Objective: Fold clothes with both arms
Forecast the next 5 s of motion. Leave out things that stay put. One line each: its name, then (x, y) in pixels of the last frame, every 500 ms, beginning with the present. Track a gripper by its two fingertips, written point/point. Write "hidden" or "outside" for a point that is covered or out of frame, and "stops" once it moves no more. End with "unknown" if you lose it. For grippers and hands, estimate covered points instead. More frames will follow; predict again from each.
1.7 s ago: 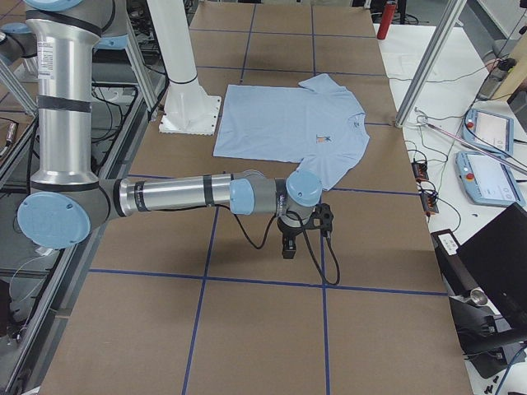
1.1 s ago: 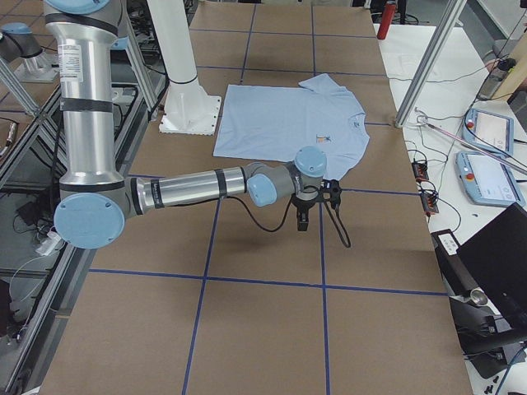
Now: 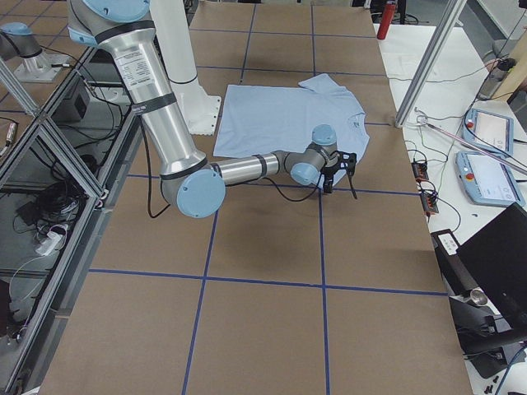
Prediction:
robot's left gripper: outside/(298, 3) outside/(298, 3) outside/(298, 3) outside/(298, 3) outside/(299, 3) (311, 11)/(308, 15) (321, 48)/(321, 53) (323, 68)/(323, 75) (323, 74)/(323, 79) (326, 78)/(326, 78) (319, 91)/(319, 92)
robot's right gripper: (333, 175)/(330, 192) (330, 182)/(328, 192) (326, 176)/(326, 176) (336, 142)/(336, 142) (333, 126)/(332, 130) (322, 102)/(318, 118) (306, 107)/(302, 126) (302, 109)/(298, 129) (302, 110)/(298, 130) (302, 113)/(298, 132) (302, 115)/(297, 134)

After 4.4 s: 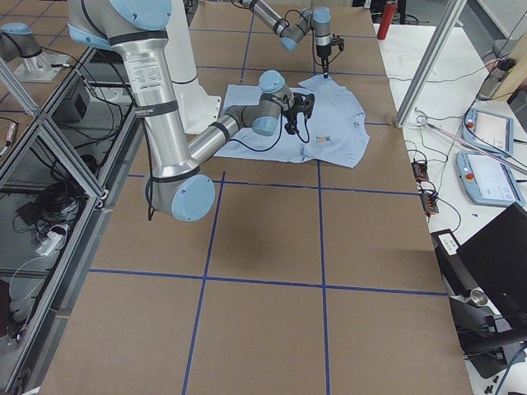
robot's left gripper: (326, 77)/(326, 79) (320, 87)/(320, 87) (321, 104)/(321, 104) (314, 104)/(317, 107) (286, 91)/(289, 92) (280, 89)/(283, 90) (278, 90)/(281, 92) (277, 90)/(281, 92) (274, 90)/(278, 92) (243, 85)/(247, 89) (227, 82)/(231, 88)
robot's right gripper: (302, 112)/(298, 132) (302, 115)/(297, 134) (301, 117)/(297, 136) (298, 117)/(293, 136) (264, 122)/(256, 138) (234, 135)/(224, 150) (227, 142)/(216, 156) (222, 150)/(216, 157) (216, 154)/(216, 154) stops

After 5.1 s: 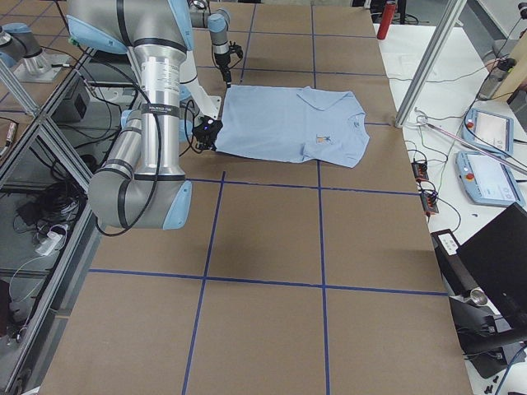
light blue t-shirt: (293, 125) (293, 125) (293, 125) (293, 125) (293, 125) (293, 125) (292, 125) (291, 125) (290, 124) (299, 125) (310, 126)
robot's left gripper: (226, 82)/(229, 88) (225, 82)/(228, 88) (226, 83)/(229, 89) (227, 84)/(229, 89) (227, 84)/(229, 89) (227, 86)/(229, 89) (228, 88)/(229, 89) (230, 87)/(230, 87) (228, 75)/(228, 75) (264, 70)/(264, 70) (314, 70)/(314, 71)
robot's right gripper: (215, 150)/(215, 150) (215, 150)/(215, 150) (215, 151)/(215, 151) (215, 151)/(215, 152) (215, 151)/(215, 152) (215, 151)/(215, 151) (215, 151)/(215, 151) (215, 152)/(215, 152) (215, 145)/(215, 145) (253, 135)/(253, 135) (320, 147)/(319, 147)

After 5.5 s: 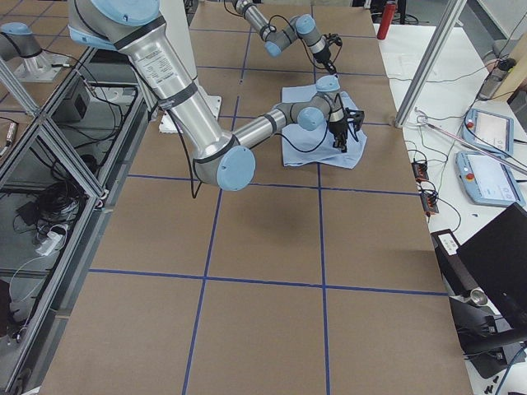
light blue t-shirt: (322, 127) (324, 127) (326, 128) (326, 128) (321, 130) (313, 135) (306, 140) (280, 145) (250, 148) stops
robot's left gripper: (340, 81)/(341, 81) (343, 84)/(344, 85) (341, 78)/(344, 81) (335, 77)/(337, 80) (334, 77)/(336, 79) (334, 77)/(336, 79) (332, 78)/(335, 80) (316, 79)/(318, 80) (280, 91)/(283, 93) (267, 98)/(270, 101) (266, 102)/(269, 105)
robot's right gripper: (350, 153)/(350, 153) (356, 156)/(356, 157) (332, 147)/(328, 159) (299, 151)/(288, 166) (300, 153)/(289, 166) (295, 162)/(293, 163) (271, 157)/(271, 158) (216, 138)/(215, 138) (188, 135)/(188, 135) (192, 133)/(184, 140) (199, 130)/(185, 143)

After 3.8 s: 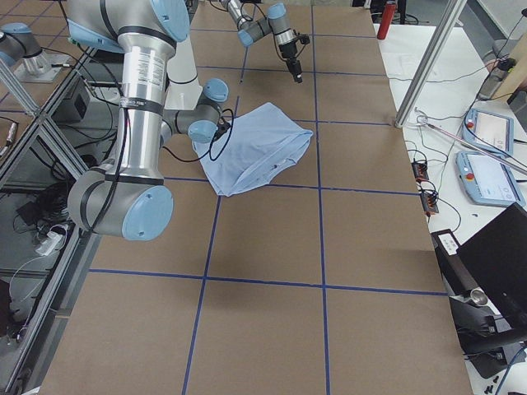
light blue t-shirt: (250, 148) (249, 148) (247, 149) (246, 149) (245, 149) (254, 146) (273, 139) (292, 132) (301, 130) stops
robot's left gripper: (292, 84)/(295, 86) (269, 97)/(272, 100) (266, 101)/(269, 104) (266, 103)/(268, 106) (266, 106)/(267, 107) (268, 106)/(268, 106) (301, 94)/(302, 94) (341, 96)/(341, 96) (354, 99)/(354, 100) (350, 93)/(352, 94) (336, 85)/(338, 86)
robot's right gripper: (192, 135)/(192, 135) (189, 135)/(185, 138) (198, 130)/(185, 142) (200, 130)/(187, 143) (202, 130)/(189, 143) (205, 130)/(191, 143) (209, 131)/(195, 143) (215, 132)/(200, 145) (241, 127)/(227, 140) (263, 126)/(250, 140) (262, 131)/(252, 145)

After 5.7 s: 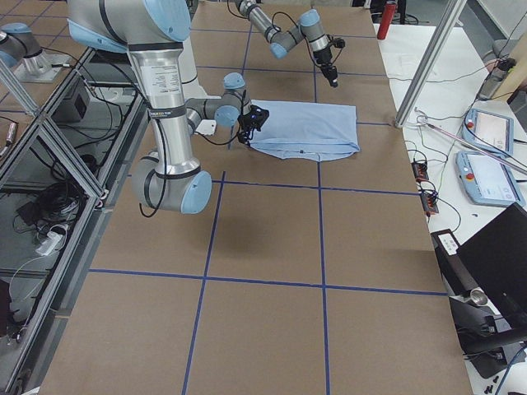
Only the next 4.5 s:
robot's left gripper: (333, 86)/(336, 87) (331, 88)/(334, 89) (331, 88)/(334, 89) (331, 88)/(334, 89) (330, 89)/(333, 90) (329, 89)/(332, 90) (327, 90)/(330, 91) (301, 93)/(304, 93) (270, 99)/(274, 100) (252, 102)/(256, 105)
robot's right gripper: (259, 133)/(250, 146) (259, 138)/(251, 149) (257, 143)/(253, 149) (258, 143)/(253, 150) (256, 147)/(254, 149) (256, 147)/(256, 147) (257, 142)/(257, 143) (254, 142)/(254, 142) stops

